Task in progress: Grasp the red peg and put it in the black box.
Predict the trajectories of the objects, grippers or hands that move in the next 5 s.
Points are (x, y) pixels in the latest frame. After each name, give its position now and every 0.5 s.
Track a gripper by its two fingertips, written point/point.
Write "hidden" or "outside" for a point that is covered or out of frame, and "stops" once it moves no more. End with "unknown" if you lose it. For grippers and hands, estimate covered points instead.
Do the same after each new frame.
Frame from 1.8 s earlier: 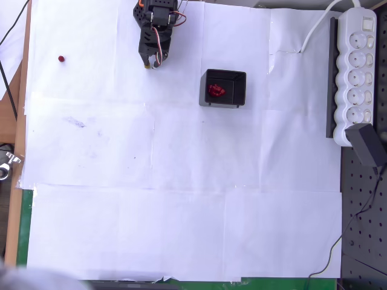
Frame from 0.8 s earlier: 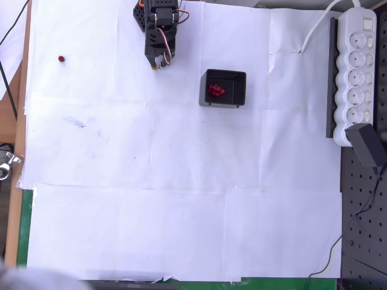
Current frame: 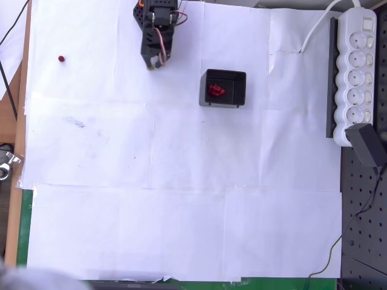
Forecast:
black robot gripper: (150, 68)/(157, 68) (114, 72)/(119, 74) (82, 59)/(86, 63) (61, 46)/(63, 52) (64, 46)/(68, 55) (67, 46)/(72, 59) (69, 47)/(79, 68) (54, 43)/(64, 68) (55, 51)/(67, 75) (57, 52)/(69, 77) (57, 52)/(70, 77)

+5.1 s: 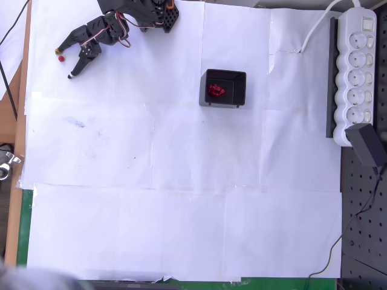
small red peg: (61, 59) (61, 58) (61, 58) (60, 56) (54, 59) (83, 70) (137, 83) (190, 96) (221, 87) (217, 85) (213, 87)
black robot gripper: (57, 52)/(70, 77) (57, 52)/(66, 73) (57, 52)/(63, 65) (57, 52)/(60, 61) (52, 56)/(55, 64) (80, 66)/(85, 73) (133, 80)/(140, 85) (186, 94)/(194, 97) (216, 85)/(226, 88) (220, 82)/(244, 88) (210, 83)/(243, 88)

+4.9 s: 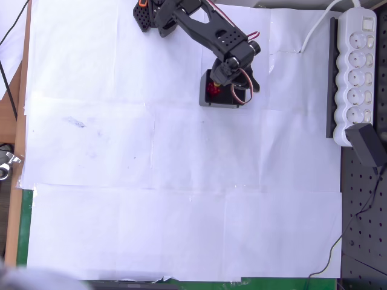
black robot gripper: (217, 84)/(256, 90) (183, 80)/(191, 80) (145, 77)/(151, 77) (148, 85)/(154, 84) (149, 71)/(155, 70) (150, 69)/(156, 68) stops

